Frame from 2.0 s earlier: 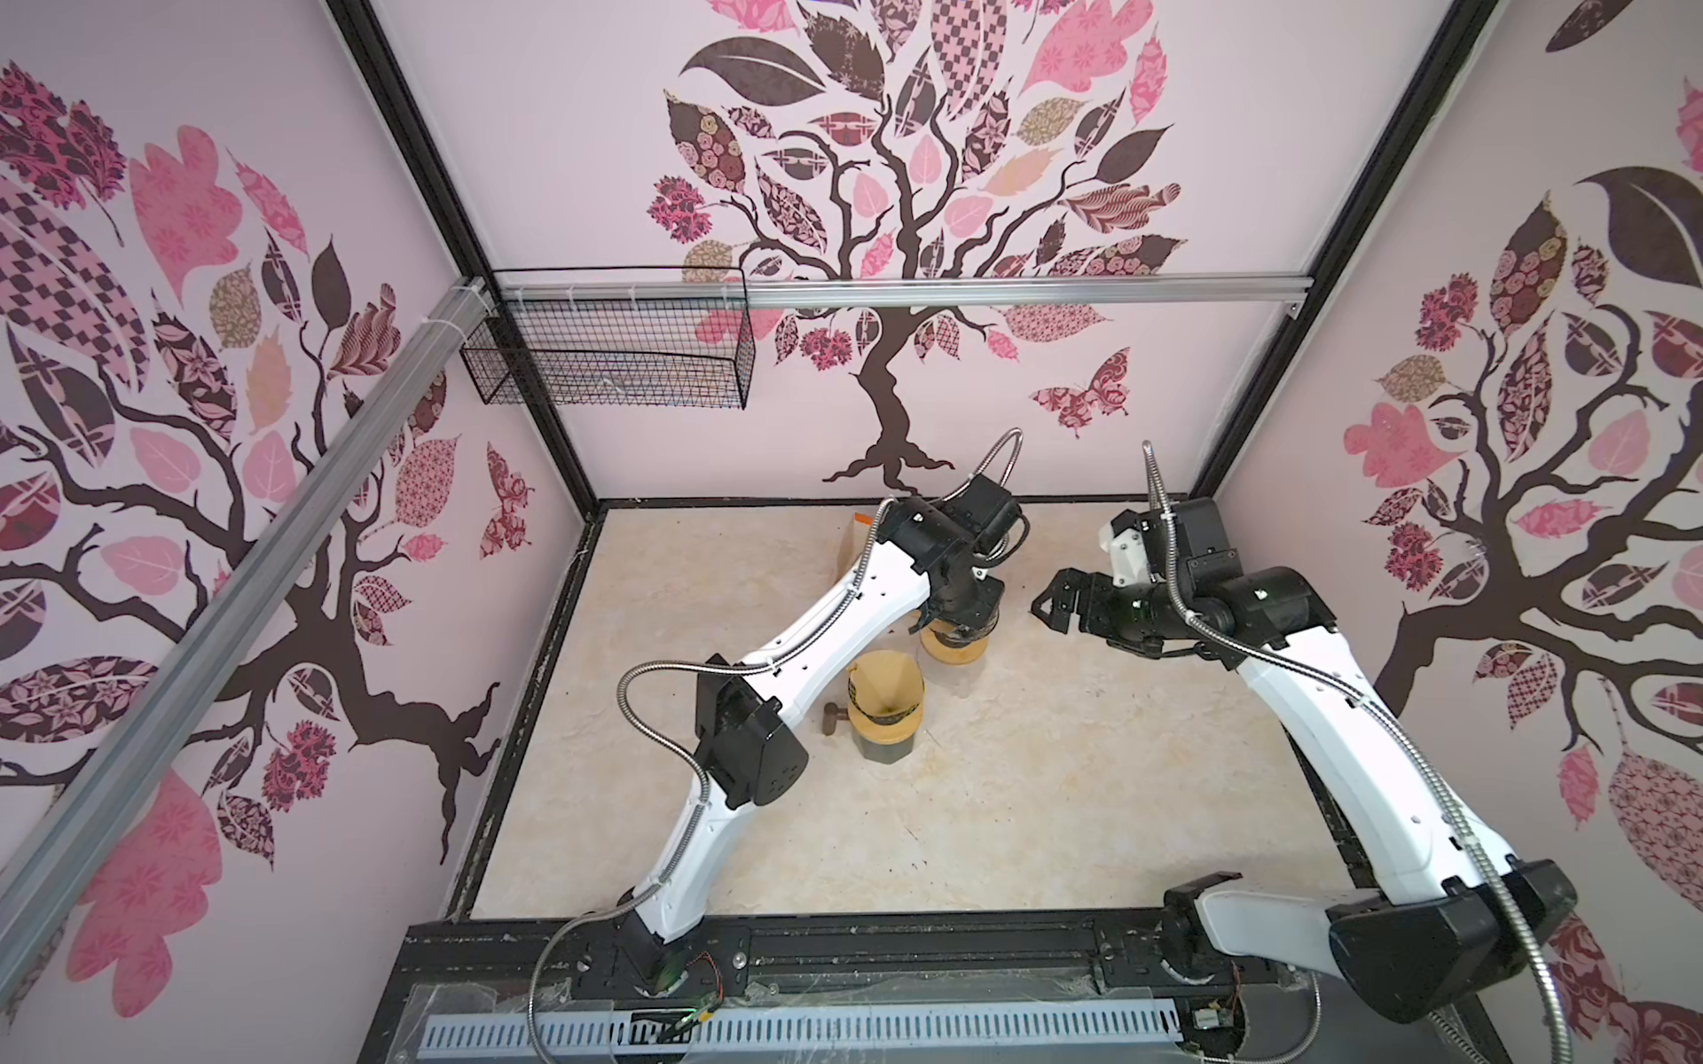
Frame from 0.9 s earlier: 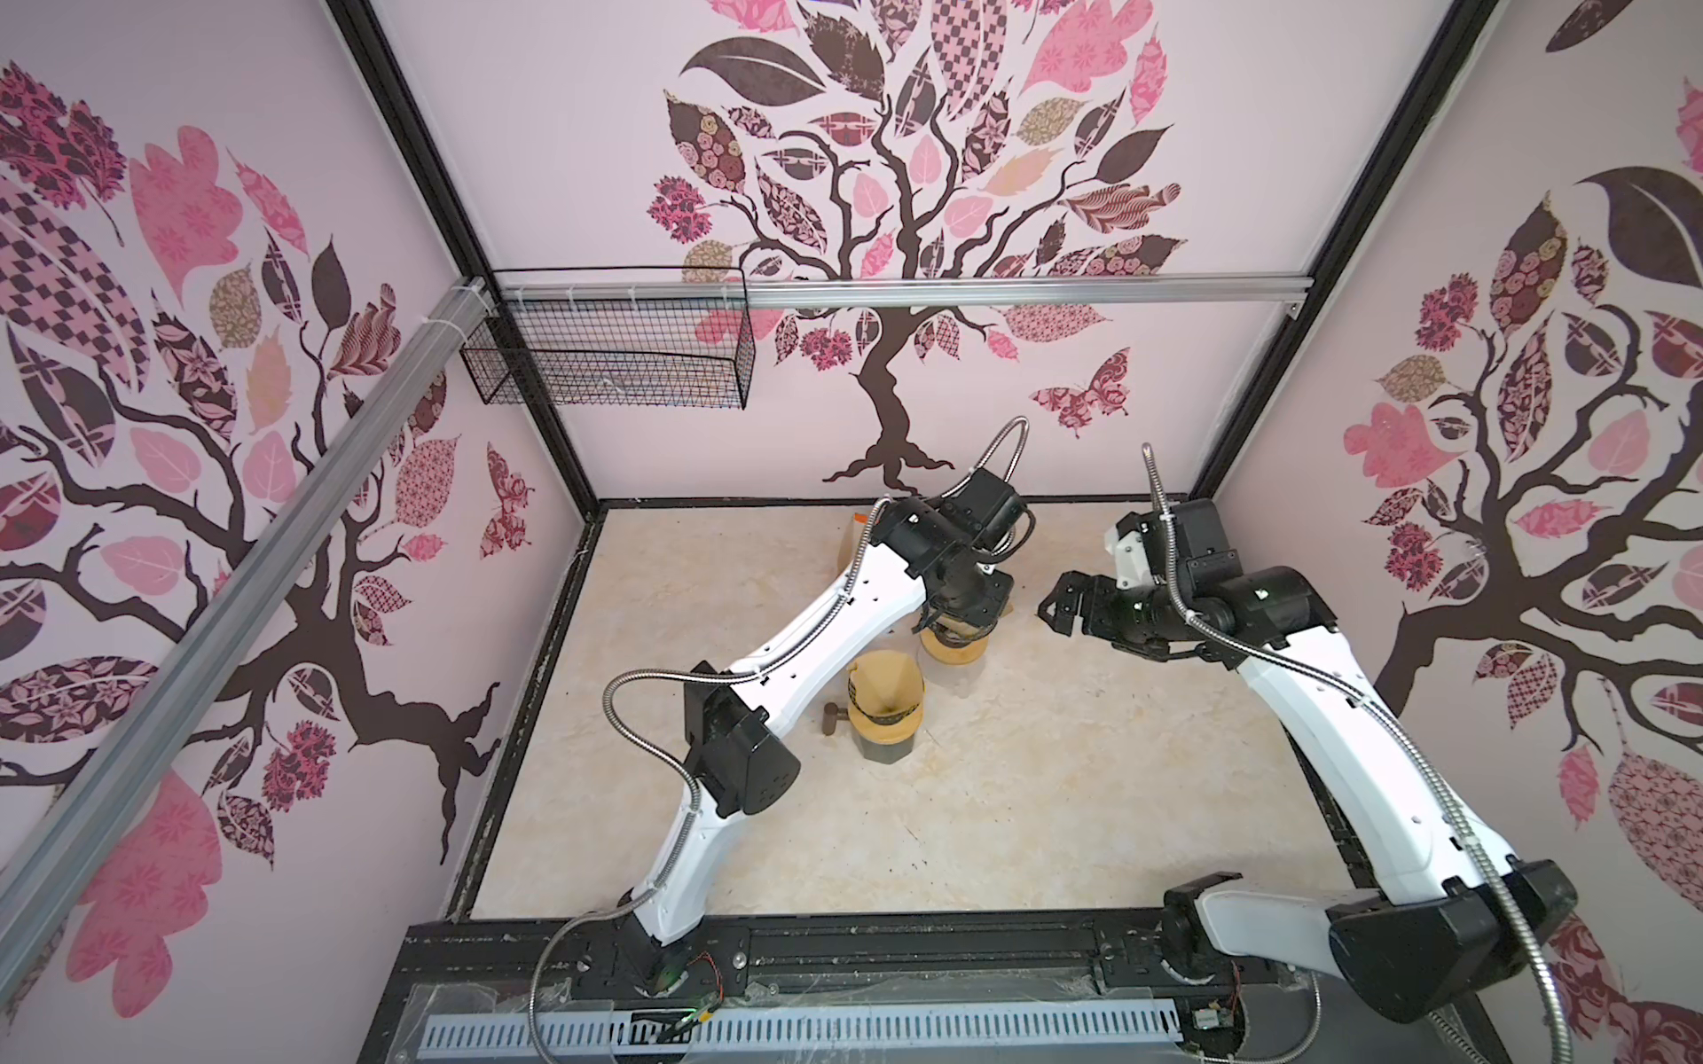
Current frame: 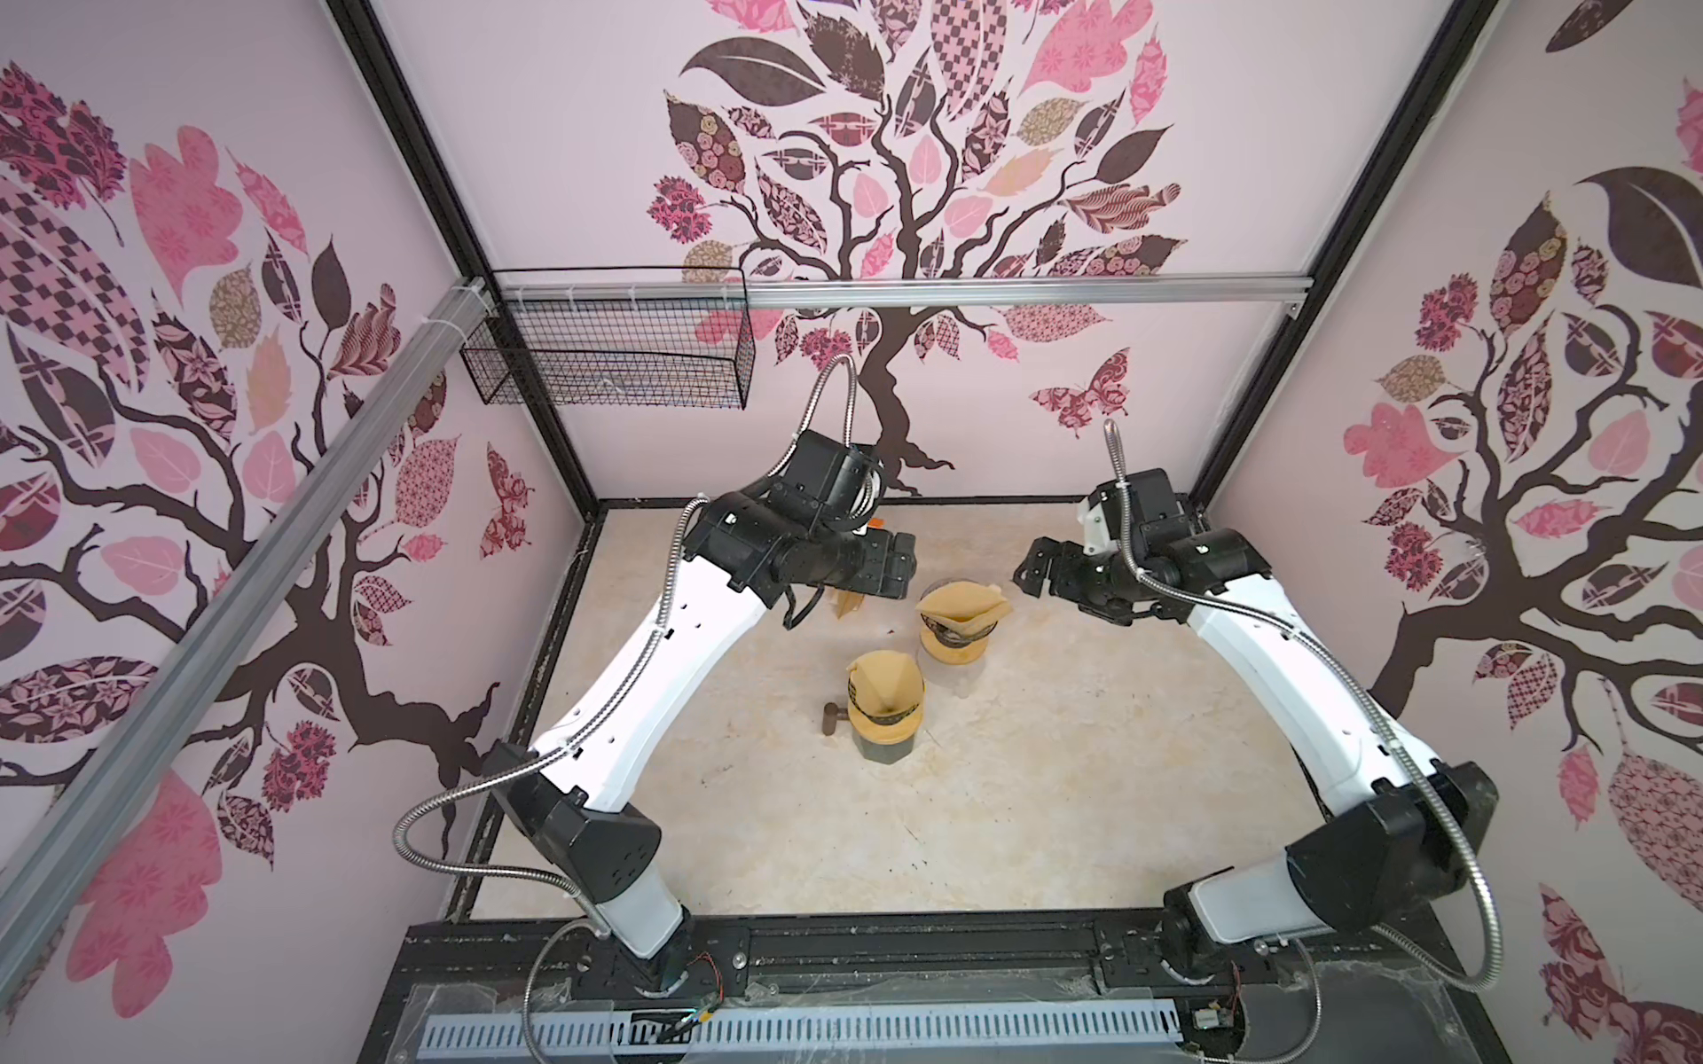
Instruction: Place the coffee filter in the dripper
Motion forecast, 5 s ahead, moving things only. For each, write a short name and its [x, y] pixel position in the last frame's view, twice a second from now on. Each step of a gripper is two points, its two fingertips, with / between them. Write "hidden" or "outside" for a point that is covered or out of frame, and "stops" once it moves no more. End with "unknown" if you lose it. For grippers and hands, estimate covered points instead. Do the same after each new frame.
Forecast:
left gripper: [902, 596]/[915, 540] [922, 599]/[934, 550] [936, 605]/[946, 561] [940, 614]/[950, 573] [943, 619]/[953, 579] [944, 617]/[955, 576] [943, 612]/[954, 569] [944, 614]/[954, 570] [940, 623]/[951, 585] stops
right gripper: [1030, 593]/[1014, 577] [1000, 601]/[995, 569] [981, 610]/[983, 567] stops

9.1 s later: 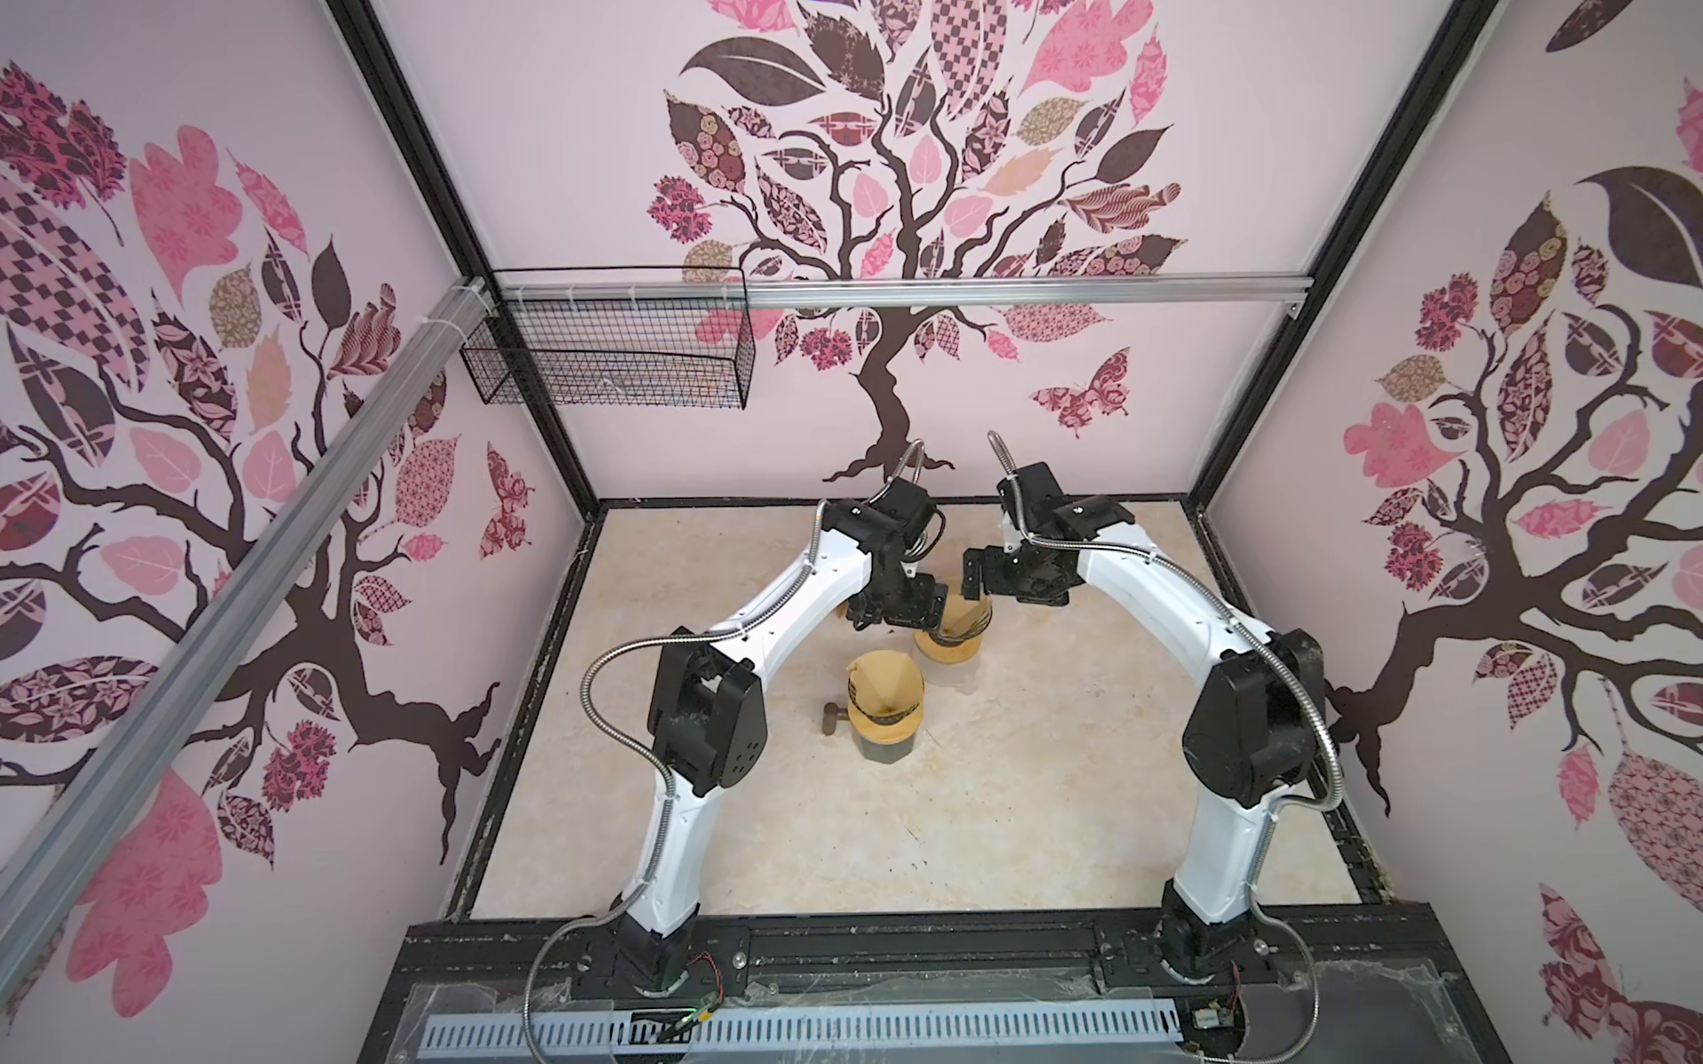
left gripper: [937, 628]/[947, 588] [937, 619]/[947, 576] [937, 609]/[947, 563] [898, 609]/[903, 559] [800, 622]/[792, 566] [737, 628]/[717, 572] [716, 641]/[696, 589] [710, 638]/[692, 591] [714, 667]/[696, 623] [708, 652]/[641, 660] [705, 639]/[623, 661]
right gripper: [963, 596]/[966, 553] [964, 595]/[967, 551] [965, 594]/[968, 549] [987, 594]/[991, 547] [1038, 595]/[1047, 546] [1070, 621]/[1086, 577] [1079, 662]/[1096, 622] stops

